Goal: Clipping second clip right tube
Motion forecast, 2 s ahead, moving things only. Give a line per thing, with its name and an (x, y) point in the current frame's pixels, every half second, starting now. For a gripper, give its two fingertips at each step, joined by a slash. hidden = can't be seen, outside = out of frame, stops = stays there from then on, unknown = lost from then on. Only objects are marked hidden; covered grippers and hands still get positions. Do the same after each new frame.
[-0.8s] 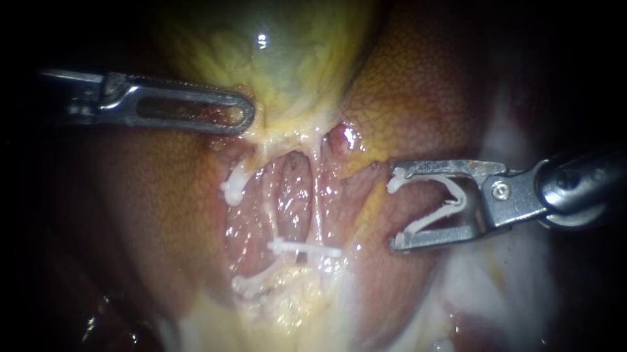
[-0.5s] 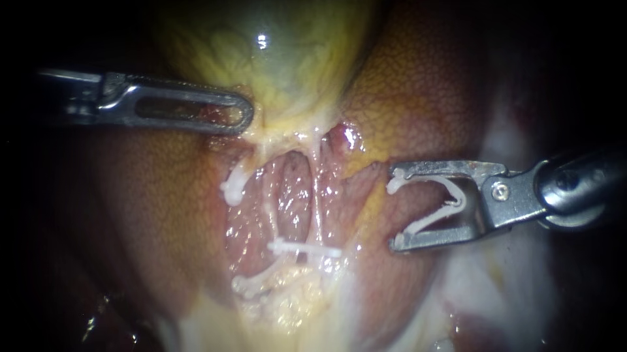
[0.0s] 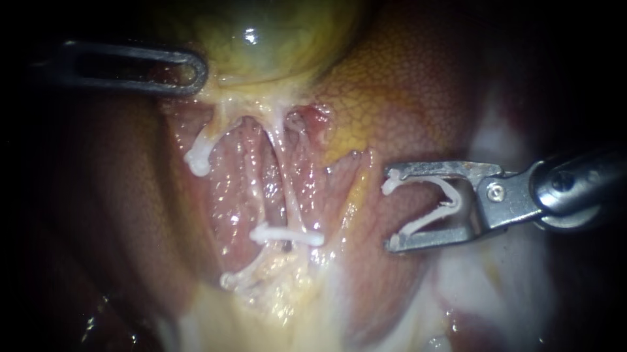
white surgical clip: (421, 207) (385, 198) (337, 211) (317, 225) (297, 240)
right gripper: (384, 169)/(385, 247) (350, 160)/(342, 233) (310, 181)/(297, 243) (286, 198)/(281, 259) (261, 214)/(266, 274)

